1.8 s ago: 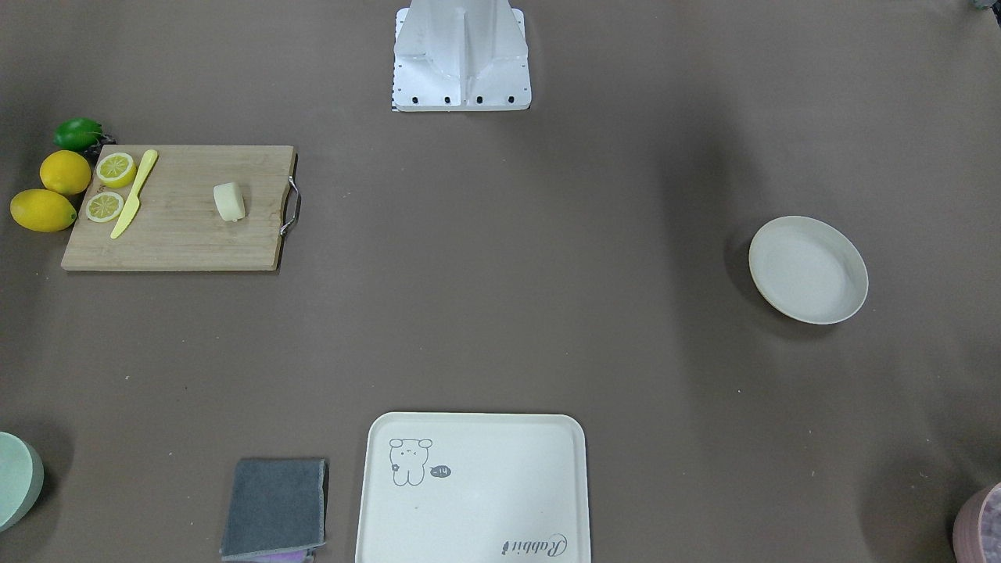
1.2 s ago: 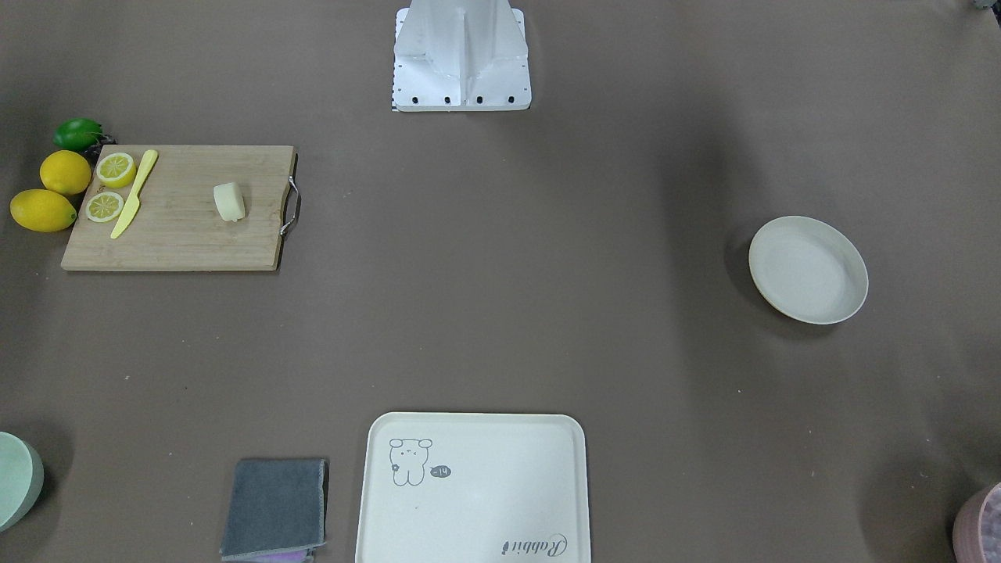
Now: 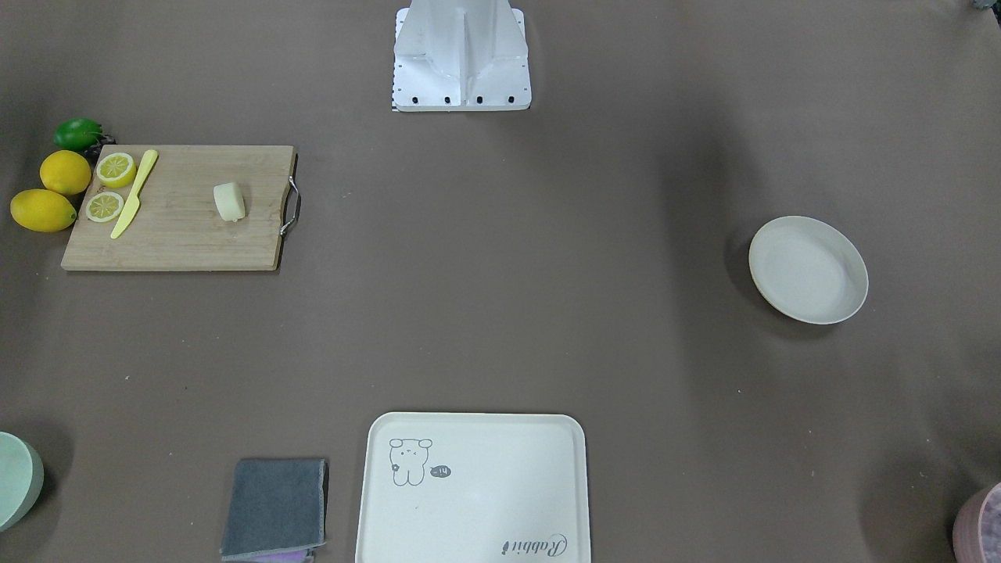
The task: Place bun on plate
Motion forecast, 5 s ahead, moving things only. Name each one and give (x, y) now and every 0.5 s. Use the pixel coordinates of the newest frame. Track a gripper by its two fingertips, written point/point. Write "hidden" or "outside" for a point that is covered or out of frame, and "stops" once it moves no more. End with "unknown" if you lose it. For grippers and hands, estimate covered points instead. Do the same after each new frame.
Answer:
round white plate: (809, 271) (809, 271) (809, 271) (809, 271) (809, 271) (809, 271) (809, 271) (809, 271) (808, 271) (803, 271) (747, 273)
robot's left gripper: outside outside outside outside outside outside/(999, 203) (956, 257)/(906, 249) (909, 288)/(859, 278) (880, 290)/(844, 281) (857, 287)/(855, 286) (866, 280)/(864, 279)

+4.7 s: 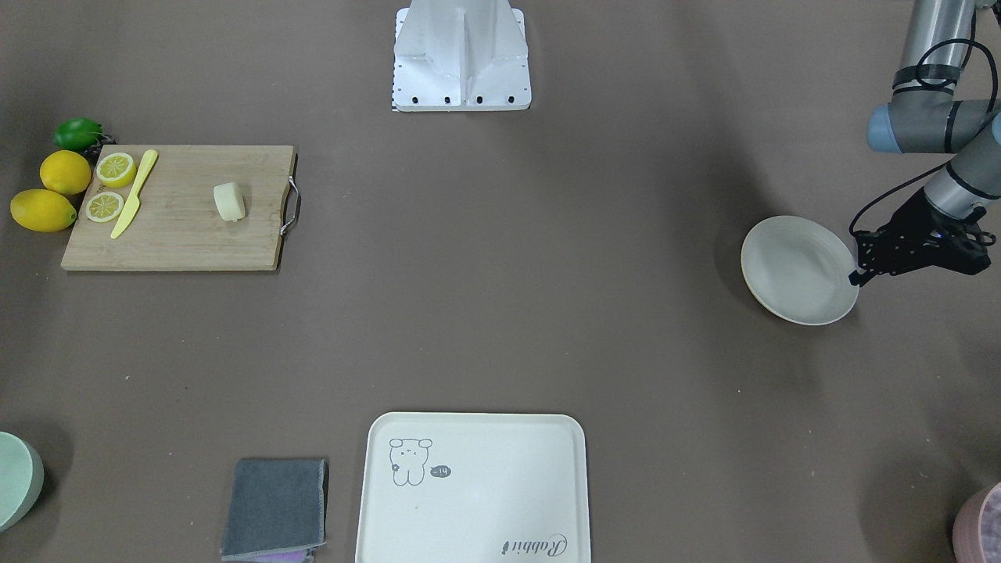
round white plate: (801, 271) (719, 275) (637, 279) (555, 283) (519, 269) (484, 255) (457, 244) stops
small pale bun: (230, 202) (230, 202) (230, 202) (230, 202) (230, 202) (230, 202) (230, 202) (230, 202) (231, 204) (246, 208) (318, 214)
robot's left gripper: (854, 282)/(852, 282) (873, 281)/(872, 280) (793, 278)/(791, 278) (625, 274)/(622, 274) (534, 246)/(531, 246) (515, 232)/(512, 232) (538, 238)/(505, 240) (551, 235)/(503, 237) (557, 236)/(508, 236) (563, 241)/(513, 240) (588, 254)/(536, 254)
robot's right gripper: outside outside outside (126, 234)/(61, 246) (222, 219)/(161, 228) (235, 211)/(177, 218) (245, 206)/(189, 212) (255, 199)/(200, 205) (245, 202)/(213, 205) (240, 206)/(232, 207) (312, 206)/(305, 207)

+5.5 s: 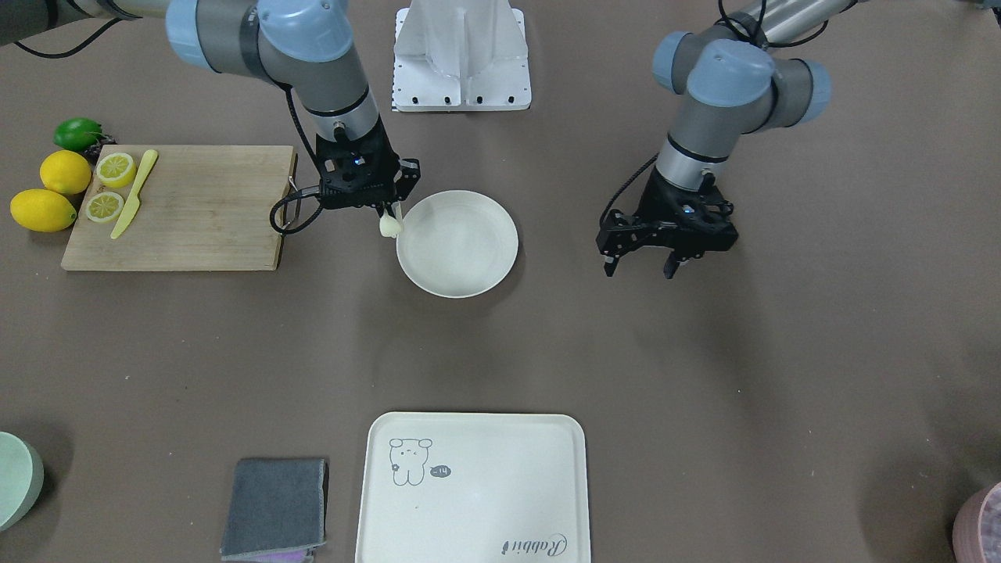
small pale bun: (389, 221) (419, 226) (440, 233) (450, 242) (457, 240) (464, 237) stops
robot's left gripper: (665, 276)/(610, 273) (771, 289)/(713, 282) (790, 292)/(731, 286) (794, 293)/(735, 287) (798, 291)/(739, 286) (807, 292)/(748, 288) (842, 300)/(780, 296) (933, 302)/(866, 300) outside/(988, 273) outside outside
robot's right gripper: (392, 221)/(386, 222) (422, 230)/(417, 231) (447, 239)/(442, 240) (454, 245)/(445, 246) (475, 234)/(427, 238) (486, 224)/(432, 228) (461, 230)/(400, 230) (238, 272)/(165, 272) outside outside outside

